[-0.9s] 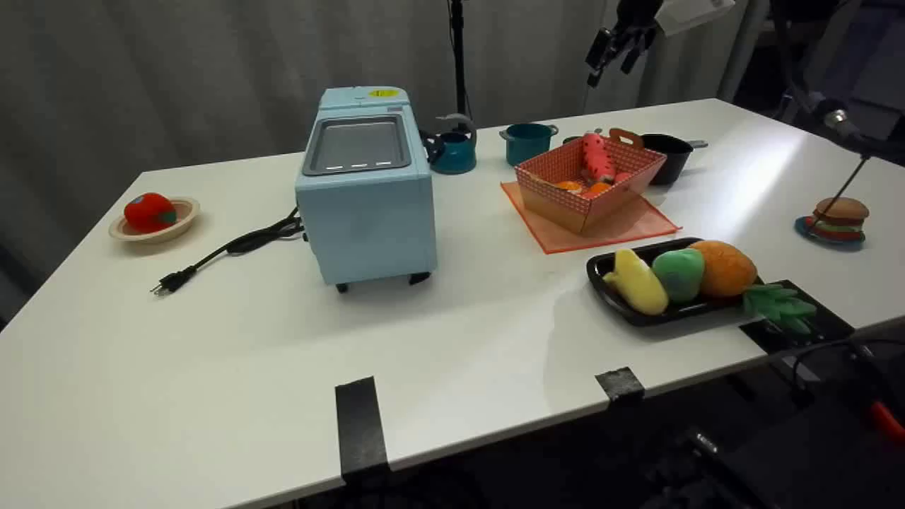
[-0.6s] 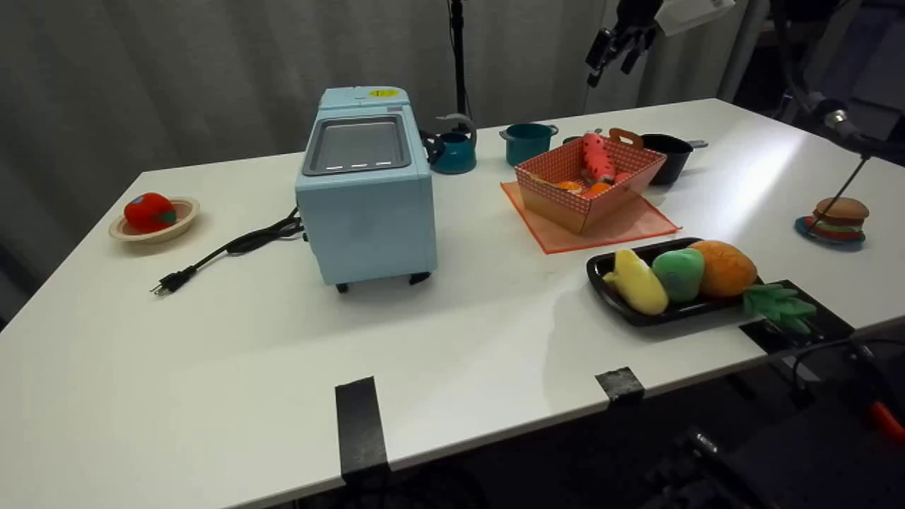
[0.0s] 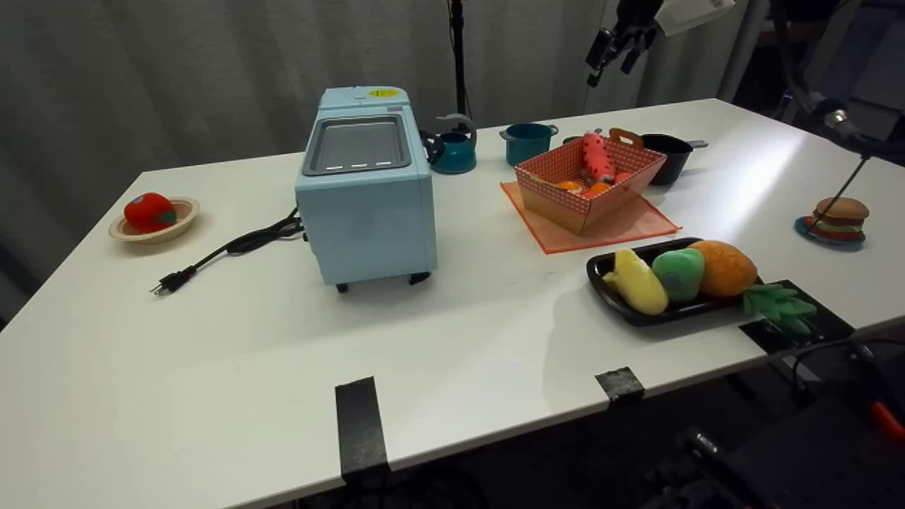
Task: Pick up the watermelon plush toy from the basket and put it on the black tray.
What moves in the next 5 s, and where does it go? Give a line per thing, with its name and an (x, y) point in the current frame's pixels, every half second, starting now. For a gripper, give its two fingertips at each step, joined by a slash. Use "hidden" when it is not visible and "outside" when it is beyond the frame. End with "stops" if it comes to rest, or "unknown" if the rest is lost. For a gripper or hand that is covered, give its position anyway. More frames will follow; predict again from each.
gripper: (623, 72)/(592, 85) (623, 72)/(592, 85) (623, 72)/(592, 85) (623, 72)/(592, 85) (621, 77)/(590, 90) (598, 112)/(568, 124) (600, 128)/(569, 140) (621, 151)/(589, 165) (624, 164)/(591, 179) (615, 165)/(583, 179) (608, 169)/(593, 175)

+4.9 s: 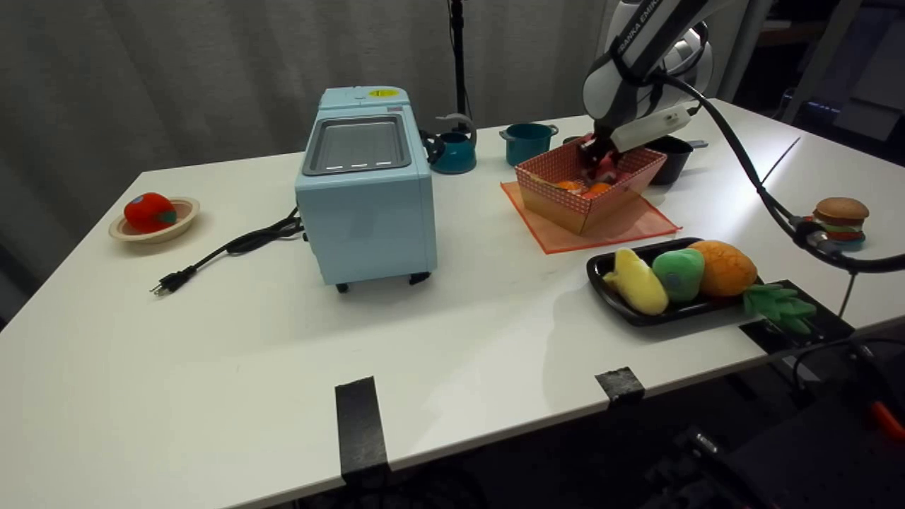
watermelon plush toy: (600, 160) (599, 135) (594, 73) (619, 61) (648, 70) (670, 142) (675, 202) (666, 224) (665, 237) (673, 236) (673, 236)
gripper: (610, 169)/(590, 177) (602, 152)/(596, 154) (595, 91)/(590, 92) (606, 57)/(601, 57) (651, 87)/(646, 87) (679, 167)/(673, 169) (683, 228)/(678, 230) (686, 238)/(669, 247) (686, 197)/(649, 214) (683, 161)/(643, 176) (684, 149)/(644, 164)

